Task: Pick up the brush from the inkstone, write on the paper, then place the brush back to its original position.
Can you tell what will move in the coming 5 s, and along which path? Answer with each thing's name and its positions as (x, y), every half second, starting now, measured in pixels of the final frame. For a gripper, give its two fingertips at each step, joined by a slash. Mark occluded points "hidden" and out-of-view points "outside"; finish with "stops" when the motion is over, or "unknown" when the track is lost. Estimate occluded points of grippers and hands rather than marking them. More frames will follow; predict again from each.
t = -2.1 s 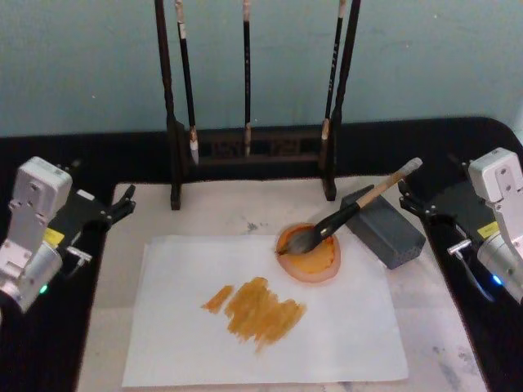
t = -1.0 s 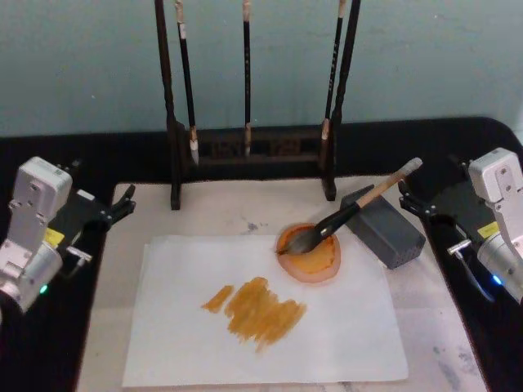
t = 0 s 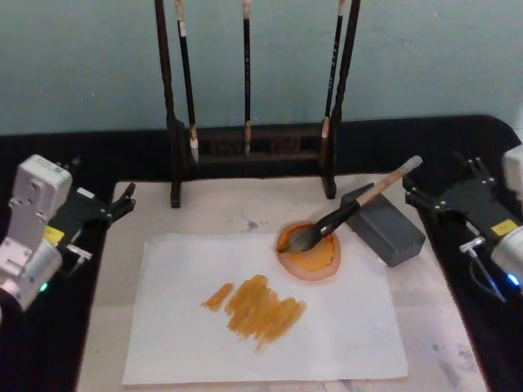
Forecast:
robot's right gripper: (406, 178)/(454, 154) (428, 183)/(460, 188) (437, 180)/(447, 207) (436, 180)/(447, 206) (438, 171)/(443, 202) (407, 166)/(420, 194) (389, 156)/(403, 183) (385, 149)/(398, 177) (385, 150)/(397, 176) (388, 157)/(394, 170) (391, 162)/(393, 167)

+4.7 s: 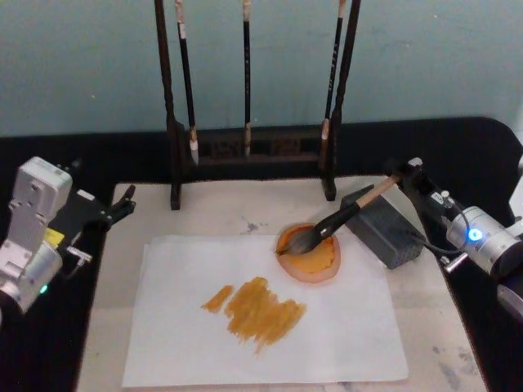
large calligraphy brush with wooden handle: (346, 212) (346, 212) (335, 203) (329, 180) (313, 169) (297, 172) (292, 177) (290, 181) (263, 194) (235, 207) (239, 209)
robot's right gripper: (390, 160)/(394, 168) (391, 162)/(393, 167) (376, 150)/(378, 155) (369, 121)/(371, 126) (339, 90)/(344, 92) (289, 98)/(296, 95) (283, 101)/(291, 97) (268, 110)/(275, 105) (223, 110)/(231, 103) (205, 137)/(213, 130) (208, 156)/(215, 150)

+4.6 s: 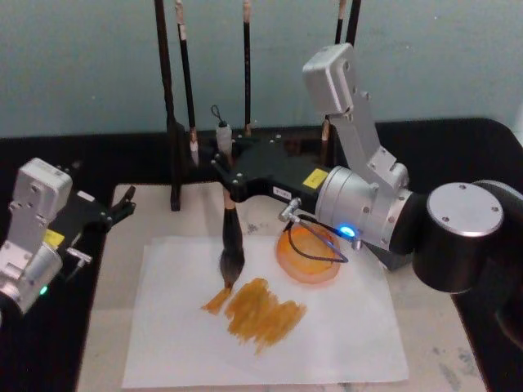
large calligraphy brush with wooden handle: (230, 209) (242, 209) (254, 210) (266, 210) (227, 206) (220, 214) (233, 230) (255, 225) (240, 215) (213, 228) (233, 230)
robot's right gripper: (203, 142)/(210, 136) (213, 160)/(219, 154) (231, 161)/(238, 156) (243, 147)/(250, 142) (200, 137)/(207, 130) (173, 157)/(180, 150) (202, 170)/(209, 163) (228, 161)/(235, 155) (214, 151)/(221, 144) (173, 162)/(180, 154) (198, 171)/(205, 164)

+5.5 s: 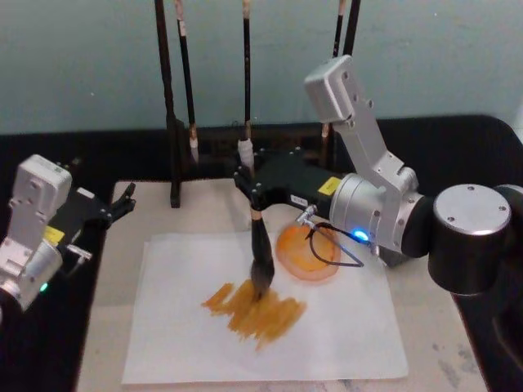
large calligraphy brush with wooden handle: (257, 220) (251, 210) (261, 186) (290, 151) (313, 155) (317, 156) (333, 146) (349, 151) (355, 171) (357, 184) (356, 192)
robot's right gripper: (228, 160)/(235, 153) (224, 151)/(231, 145) (235, 124)/(243, 118) (277, 81)/(286, 75) (304, 86)/(313, 81) (303, 86)/(312, 81) (341, 69)/(349, 67) (395, 73)/(399, 76) (394, 103)/(398, 106) (397, 119)/(401, 124) (395, 133)/(399, 136)

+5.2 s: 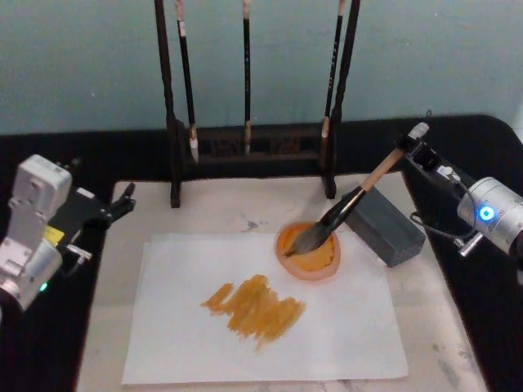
large calligraphy brush with wooden handle: (355, 195) (352, 197) (348, 199) (350, 204) (353, 210) (351, 212) (355, 214) stops
robot's right gripper: (394, 135)/(398, 139) (391, 140)/(395, 144) (387, 144)/(391, 148) (393, 153)/(396, 158) (394, 158)/(397, 163) (393, 161)/(396, 166) (397, 163)/(400, 169) (397, 163)/(400, 168) (392, 155)/(403, 174) (389, 149)/(407, 181) (388, 146)/(405, 178)

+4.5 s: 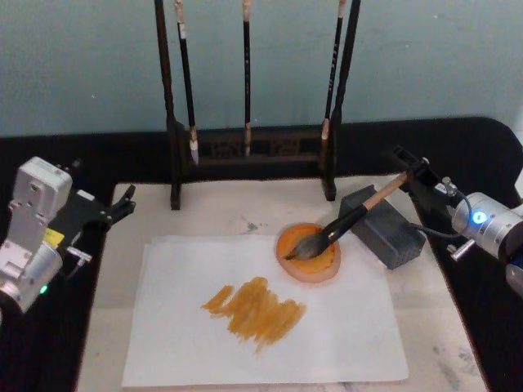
robot's right gripper: (389, 149)/(407, 181) (388, 146)/(405, 178) (399, 152)/(418, 186) (412, 138)/(446, 164) (392, 143)/(442, 145) (370, 192)/(423, 182) (380, 206)/(435, 194) (376, 211)/(430, 198) stops

